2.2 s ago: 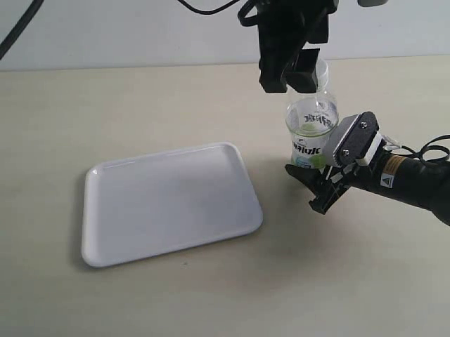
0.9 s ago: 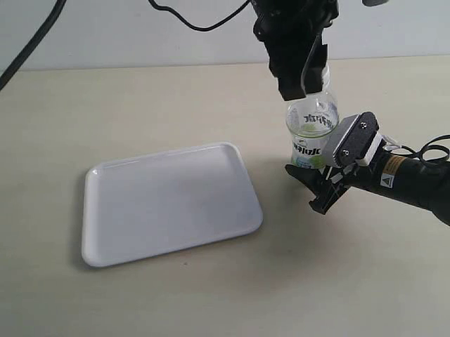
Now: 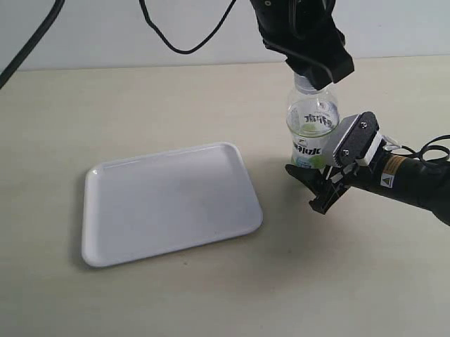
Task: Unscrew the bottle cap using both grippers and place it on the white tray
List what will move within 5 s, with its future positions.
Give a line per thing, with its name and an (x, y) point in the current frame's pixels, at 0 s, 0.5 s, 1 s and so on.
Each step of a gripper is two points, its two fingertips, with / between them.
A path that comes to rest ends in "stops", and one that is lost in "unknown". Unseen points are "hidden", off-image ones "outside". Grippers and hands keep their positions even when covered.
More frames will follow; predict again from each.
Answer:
white bottle cap: (311, 78) (311, 78) (312, 77) (313, 77) (315, 75) (316, 72) (317, 72) (317, 72) (316, 73) (322, 53) (325, 38)
robot's left gripper: (306, 62)/(328, 84) (305, 62)/(328, 84) (305, 62)/(328, 84) (301, 59)/(331, 89) (306, 56)/(325, 93) (314, 52)/(314, 96) (319, 53)/(310, 93) (317, 55)/(313, 88) (306, 58)/(327, 81) (307, 47)/(338, 63) (318, 2)/(344, 25)

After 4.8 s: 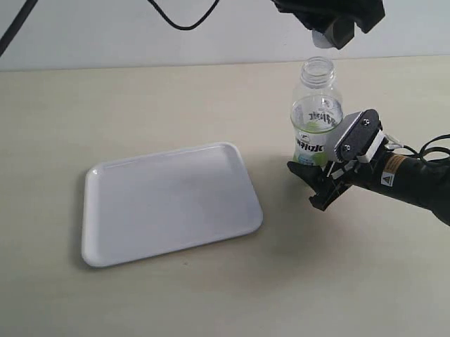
white bottle cap: (327, 37) (321, 40) (315, 42) (291, 64) (204, 150) (183, 174) (179, 192) (180, 197) stops
robot's left gripper: (317, 17)/(346, 36) outside/(344, 9) (316, 23)/(340, 47) (275, 46)/(300, 71) (188, 146)/(204, 171) (178, 175)/(185, 199) (184, 179)/(189, 203) (183, 186)/(188, 210) (182, 182)/(190, 214) (185, 166)/(186, 170) (192, 139)/(192, 139)
robot's right gripper: (291, 165)/(315, 135) (291, 165)/(315, 135) (291, 165)/(315, 135) (291, 165)/(315, 135) (291, 164)/(316, 136) (291, 164)/(316, 136) (291, 164)/(316, 135) (291, 163)/(316, 135) (291, 163)/(316, 135) (279, 168)/(302, 139) (274, 169)/(296, 143)

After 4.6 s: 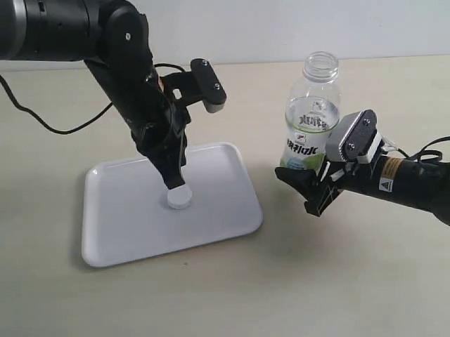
robot's left gripper: (184, 165)/(184, 165) (193, 133)/(193, 133) (186, 125)/(186, 126) (174, 123)/(174, 123) (175, 119)/(175, 120) (175, 119)/(175, 119) (176, 113)/(176, 114) (140, 95)/(141, 96) (31, 87)/(31, 87) outside outside
robot's right gripper: (277, 170)/(299, 140) (274, 174)/(295, 147) (274, 174)/(295, 148) (271, 156)/(294, 130) (275, 132)/(300, 105) (278, 93)/(307, 63) (314, 27)/(357, 1) (389, 4)/(390, 4) outside (449, 117)/(449, 117) (449, 117)/(449, 117)

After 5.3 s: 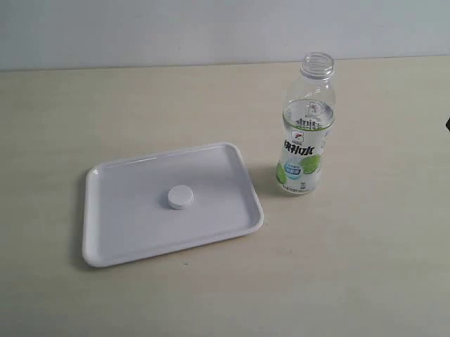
robot's right gripper: (449, 117)/(449, 117) outside outside outside outside stops

